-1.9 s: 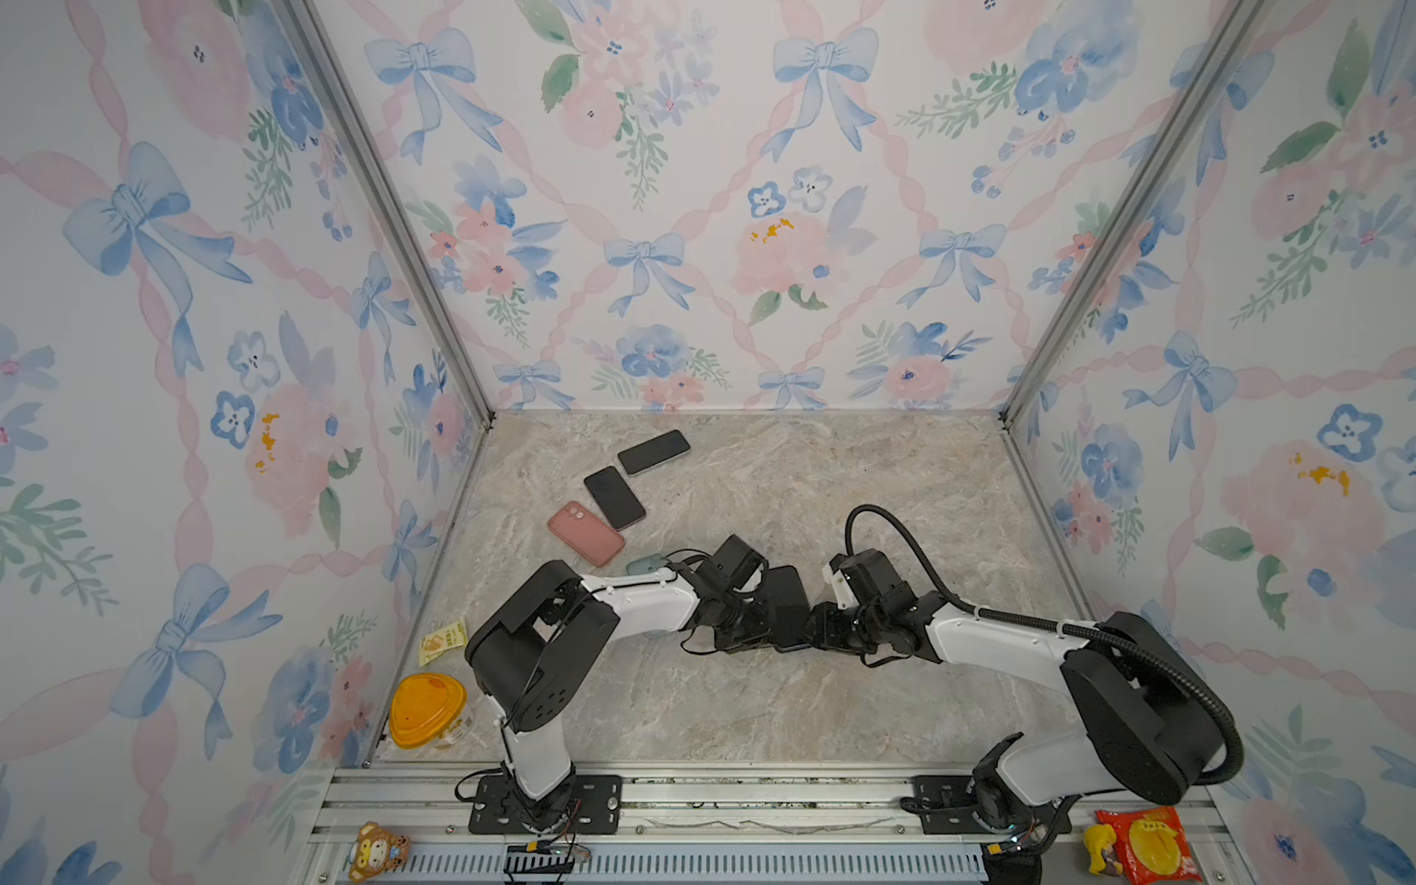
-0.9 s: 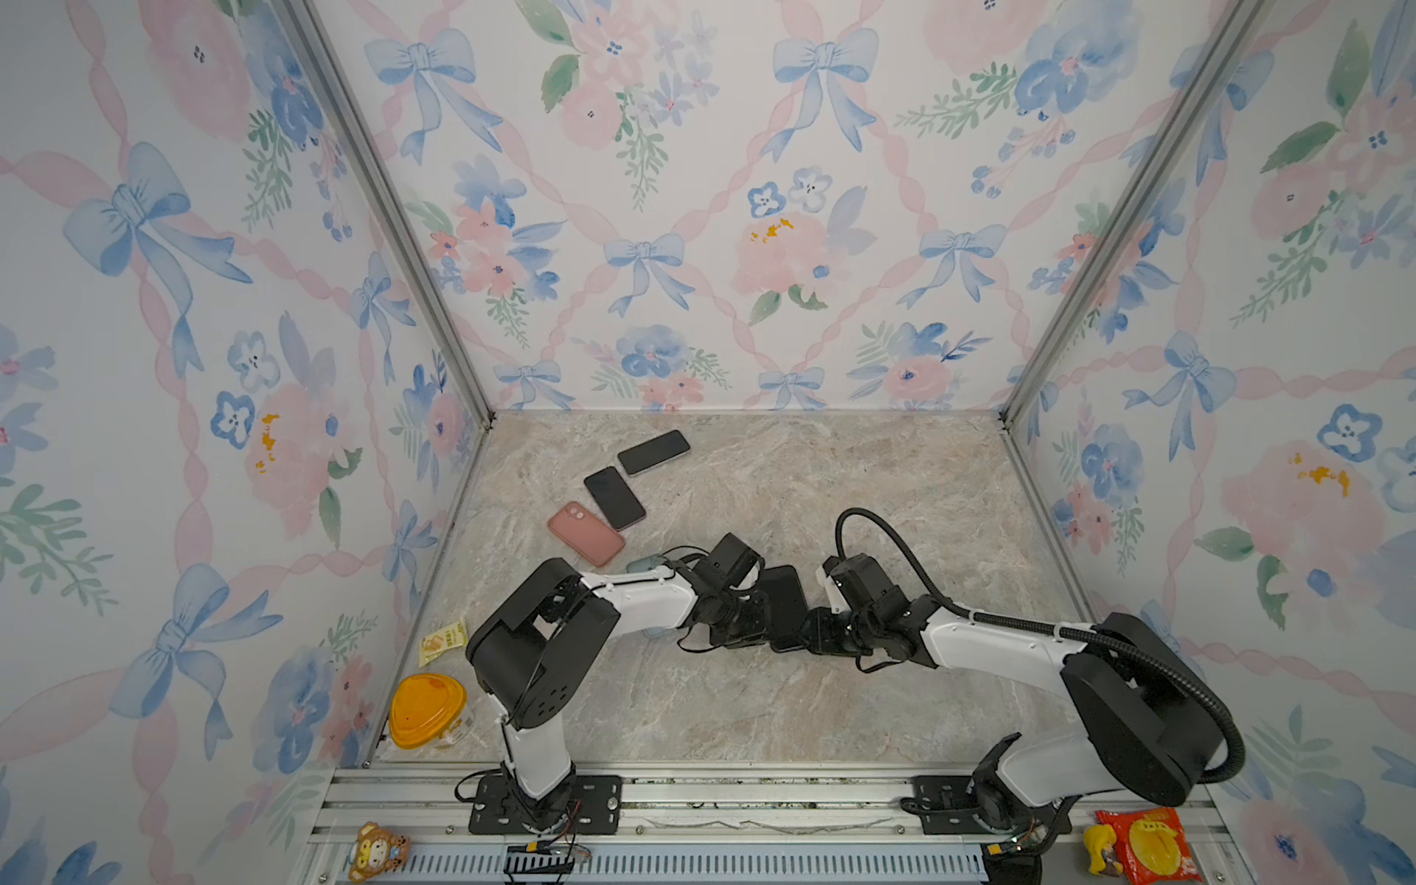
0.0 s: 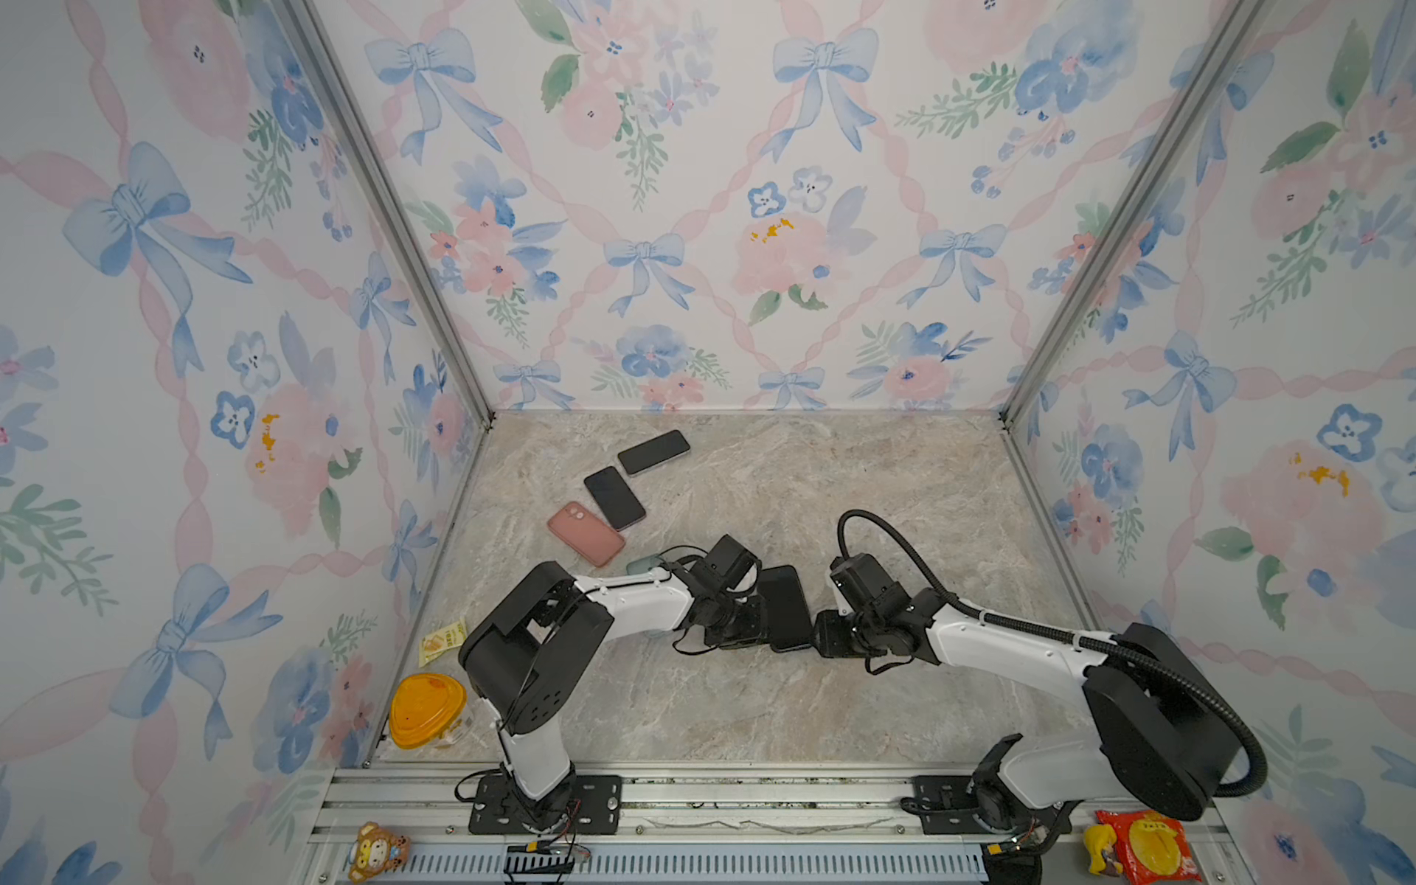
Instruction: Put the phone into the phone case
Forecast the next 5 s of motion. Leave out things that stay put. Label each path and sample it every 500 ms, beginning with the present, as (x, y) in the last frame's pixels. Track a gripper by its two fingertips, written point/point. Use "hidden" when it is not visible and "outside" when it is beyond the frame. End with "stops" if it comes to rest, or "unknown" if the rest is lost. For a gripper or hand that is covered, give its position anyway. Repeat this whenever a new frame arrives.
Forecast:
robot's right gripper: (810, 641)/(832, 641) (806, 639)/(819, 639) (802, 639)/(812, 639) (800, 640)/(806, 639) (802, 641)/(805, 641) (800, 640)/(809, 640) (796, 635)/(810, 635) (800, 637)/(813, 638) (798, 636)/(807, 637) (799, 636)/(812, 637) (780, 599)/(816, 596)

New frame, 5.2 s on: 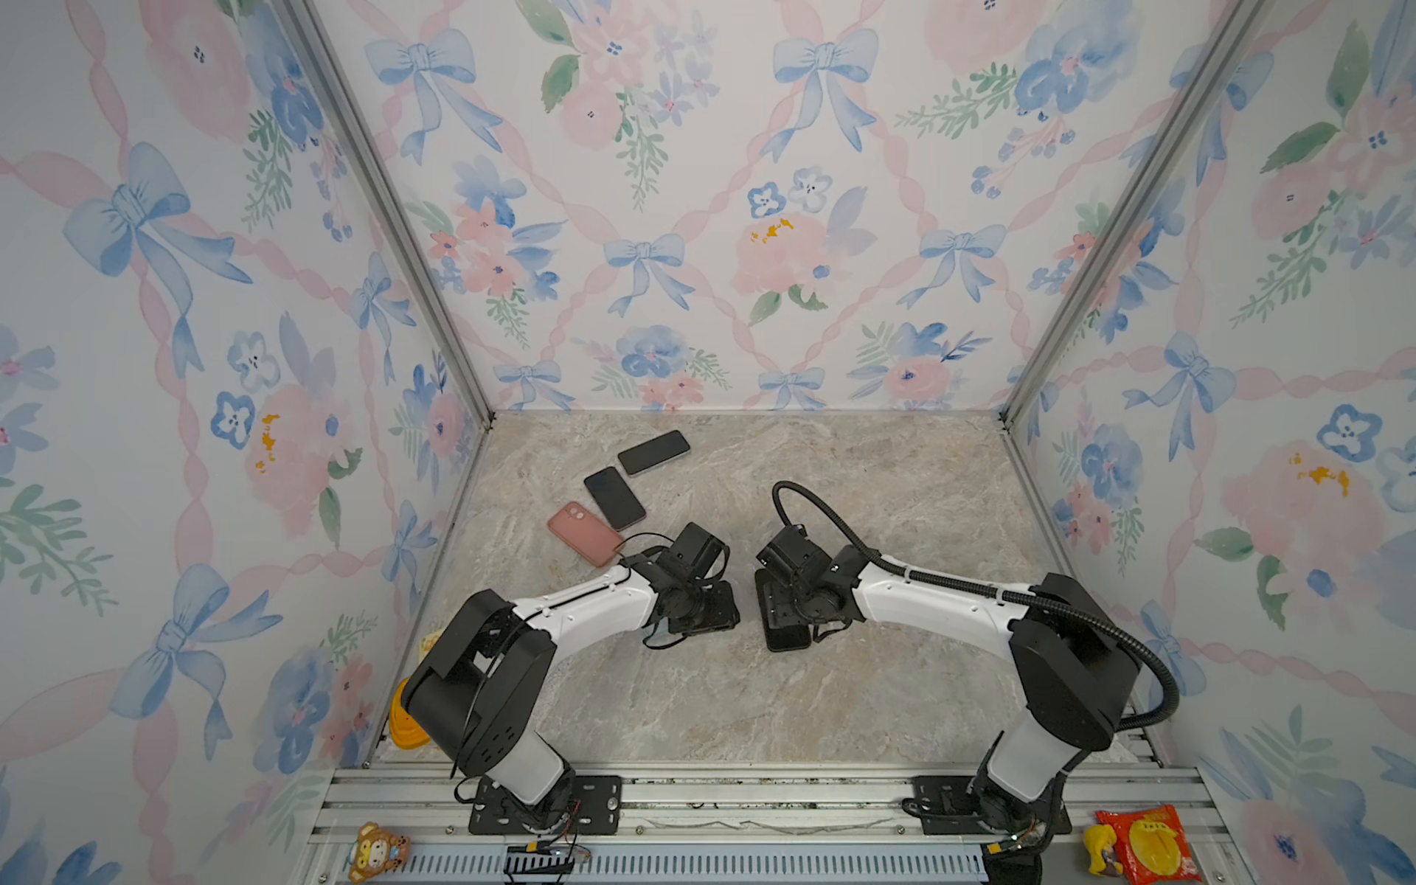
black phone in dark case: (781, 608) (782, 608) (783, 608) (783, 608) (786, 601) (802, 563) (836, 507) (852, 489) stops
robot's left gripper: (717, 623)/(740, 619) (701, 630)/(737, 625) (699, 631)/(738, 624) (697, 631)/(738, 625) (696, 630)/(737, 623) (705, 613)/(746, 606) (727, 575)/(765, 568) (726, 565)/(763, 556) stops
robot's right gripper: (773, 608)/(815, 602) (760, 614)/(811, 606) (758, 615)/(804, 609) (763, 615)/(802, 610) (763, 614)/(803, 610) (781, 579)/(820, 577) (817, 508)/(853, 508) (835, 490)/(870, 490) stops

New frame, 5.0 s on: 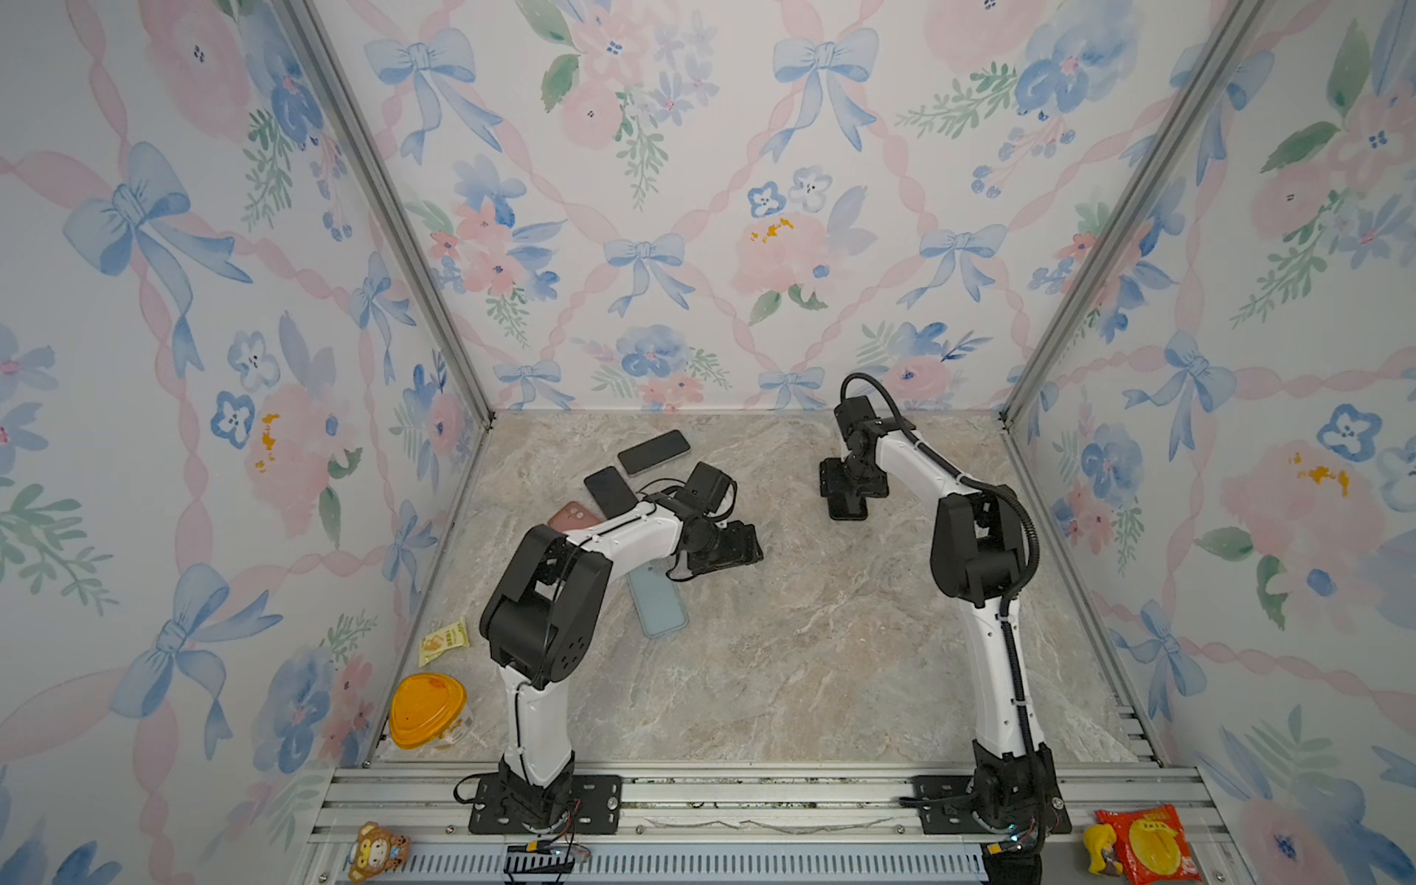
black phone: (615, 496) (615, 496) hidden hidden (615, 496) (615, 496) (624, 507) (659, 546) stops
light blue phone case: (655, 595) (655, 595) (655, 595) (655, 595) (655, 595) (655, 595) (655, 595) (664, 626) (666, 637) stops
robot's left gripper: (725, 565)/(761, 556) (723, 564)/(760, 556) (681, 547)/(719, 535) (600, 478)/(634, 459) (580, 444)/(612, 425) (592, 465)/(616, 451) (603, 479)/(627, 466) (652, 508)/(679, 498) (630, 508)/(661, 496) (603, 548)/(640, 528) (587, 549)/(623, 526)
robot's right gripper: (827, 492)/(865, 492) (826, 492)/(869, 491) (791, 509)/(836, 505) (709, 547)/(749, 535) (703, 548)/(742, 538) (699, 542)/(737, 534) (699, 544)/(737, 536) (697, 554)/(735, 544) (672, 551)/(712, 543) (646, 577)/(692, 560) (648, 577)/(686, 559)

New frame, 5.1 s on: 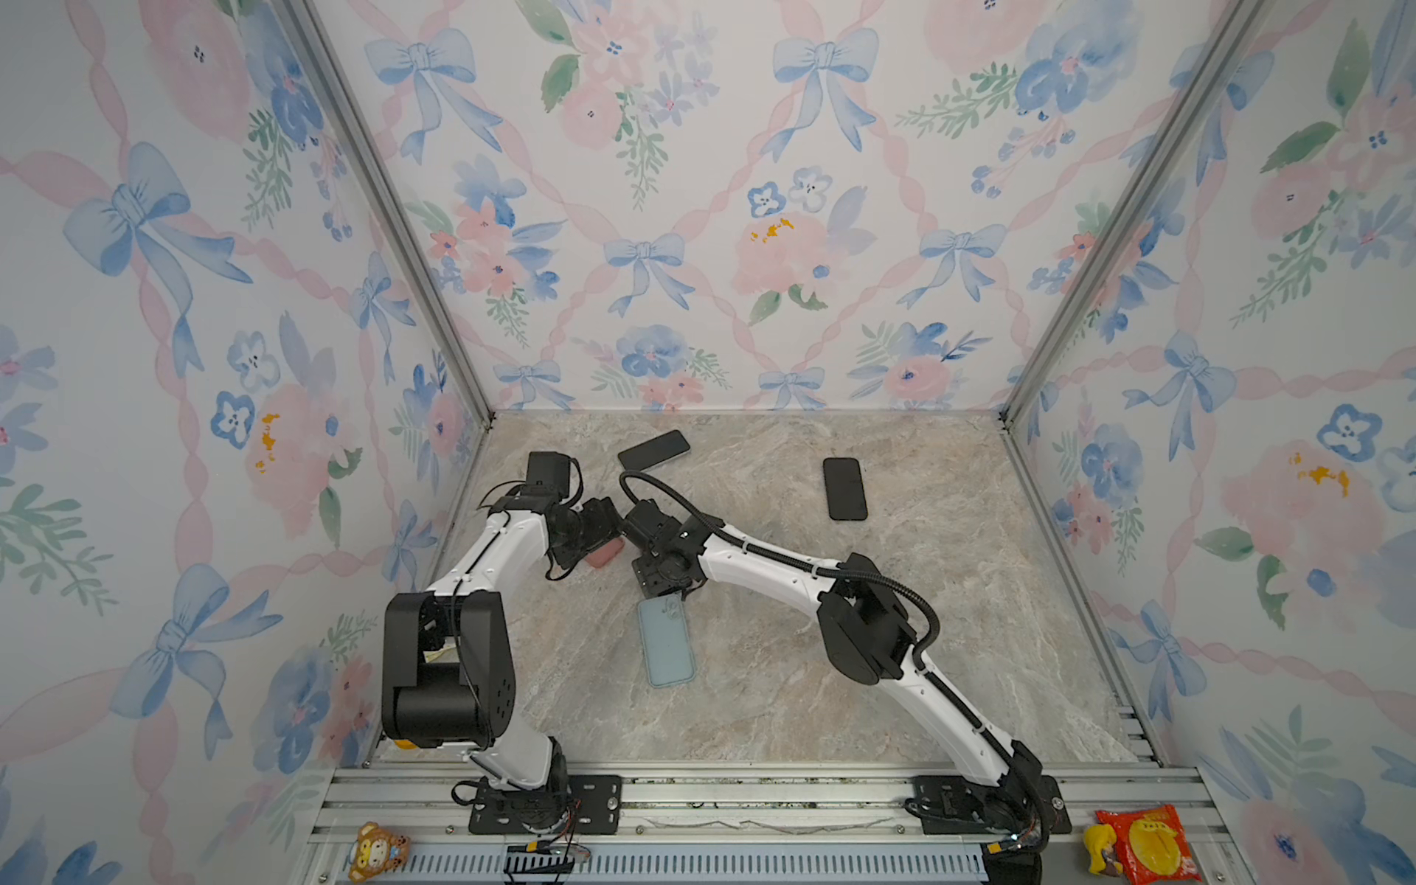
black phone: (662, 558) (699, 555) (717, 555) (721, 555) (722, 558) (731, 552) (743, 536) (747, 532) (746, 536) (744, 562) (743, 570)
robot's left gripper: (590, 549)/(625, 525) (629, 551)/(658, 529) (677, 548)/(691, 532) (697, 539)/(704, 531) (701, 538)/(703, 535) (710, 544)/(711, 542) (722, 522)/(722, 520) (724, 518)/(725, 516) (715, 531)/(723, 512) (667, 572)/(698, 549) (629, 631)/(668, 606)
robot's right gripper: (650, 577)/(686, 561) (693, 571)/(725, 557) (707, 573)/(738, 562) (707, 573)/(738, 562) (707, 570)/(743, 560) (764, 540)/(788, 565) (770, 546)/(771, 569) (769, 546)/(769, 552) (769, 548)/(769, 551) (770, 569)/(770, 572) (767, 569)/(769, 571)

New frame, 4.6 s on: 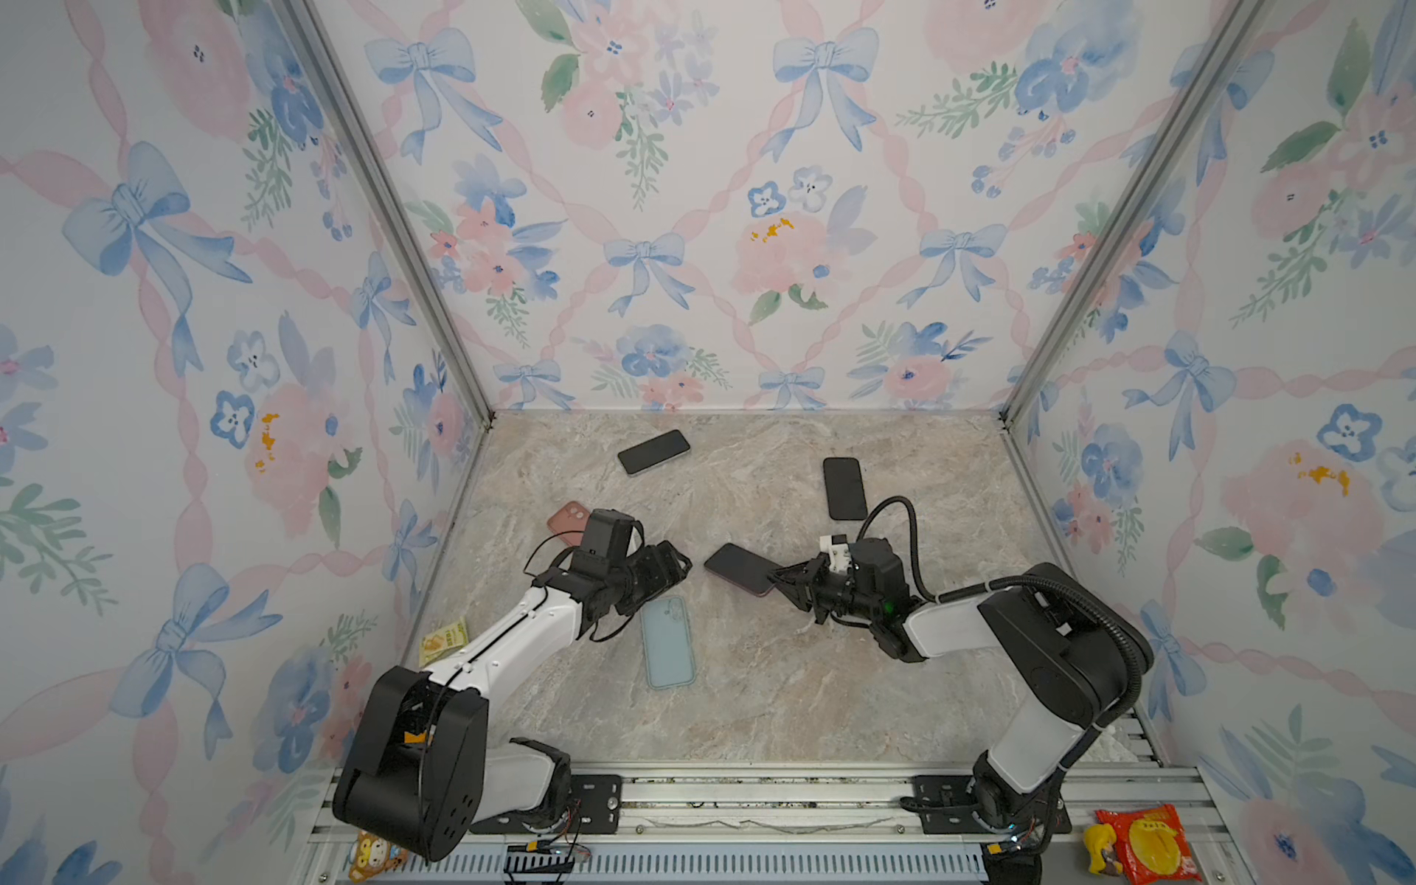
black phone: (743, 569) (743, 571) (748, 577) (770, 569) (770, 571) (735, 586) (732, 597) (733, 598) (731, 597) stops
light blue phone case: (666, 639) (666, 639) (673, 639) (708, 611) (708, 602) stops
robot's left gripper: (656, 587)/(690, 564) (627, 650)/(666, 624) (656, 670)/(692, 649) (713, 637)/(746, 622) (699, 612)/(731, 597) (647, 606)/(676, 586) (671, 591)/(698, 574) stops
robot's right gripper: (769, 573)/(770, 576) (768, 572)/(769, 574) (772, 577)/(774, 579) (794, 569)/(796, 571) (797, 570)/(799, 571) (761, 577)/(763, 579) (758, 587)/(761, 588) (761, 590)/(763, 592) (760, 583)/(762, 584) (757, 585)/(759, 587) (748, 586)/(750, 588)

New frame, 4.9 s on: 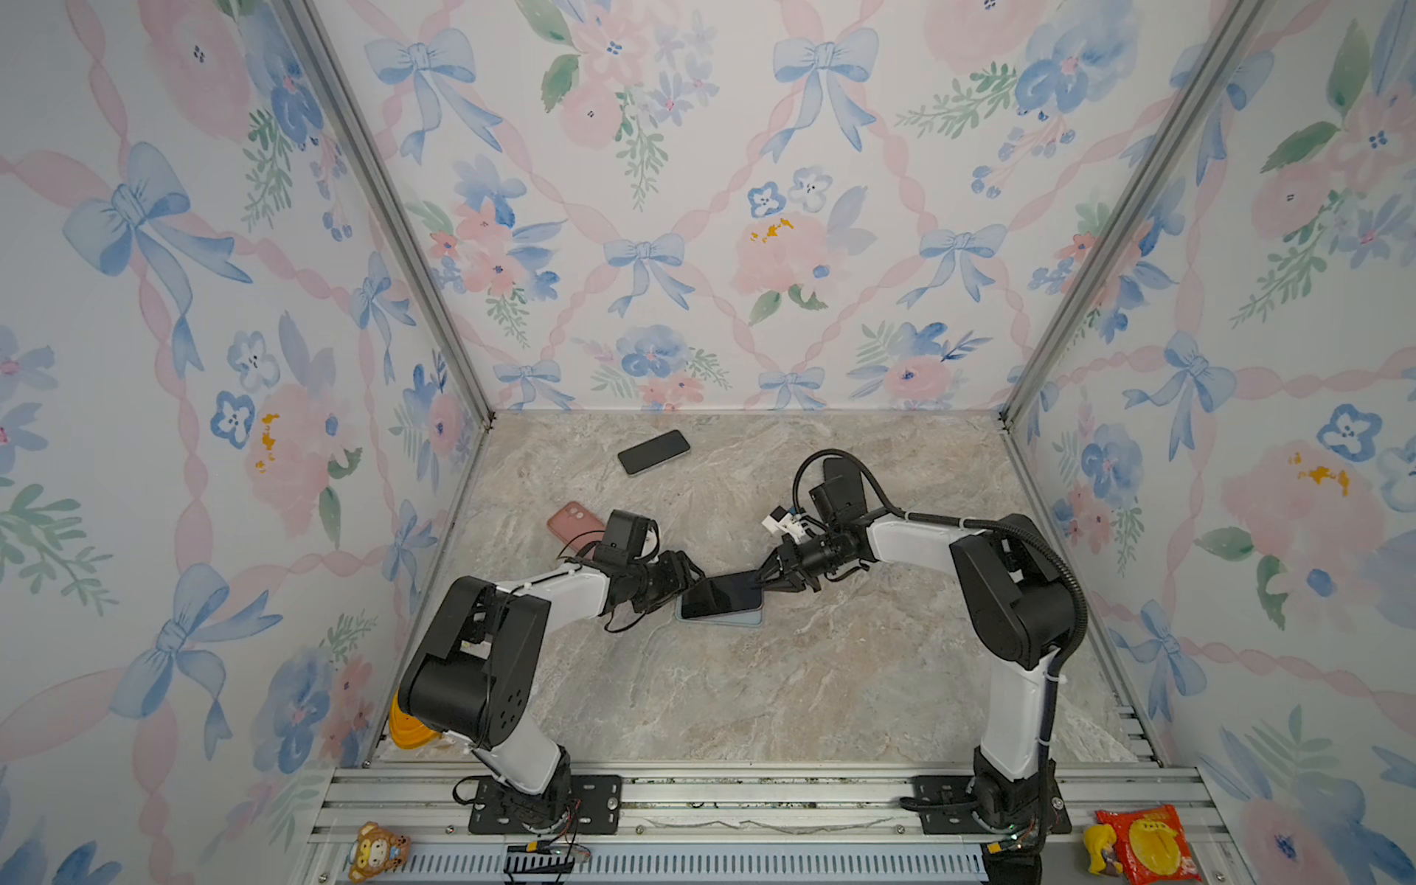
robot's left gripper: (679, 594)/(704, 579) (679, 599)/(705, 584) (682, 604)/(708, 589) (682, 613)/(708, 598) (681, 617)/(707, 603) (686, 609)/(703, 602) (689, 595)/(696, 593) (686, 599)/(692, 597) (683, 617)/(697, 613) stops
robot's right gripper: (750, 586)/(751, 588) (745, 587)/(747, 588) (748, 600)/(757, 605) (750, 600)/(769, 601) (764, 594)/(788, 588) (776, 617)/(795, 615) (771, 608)/(789, 606) stops

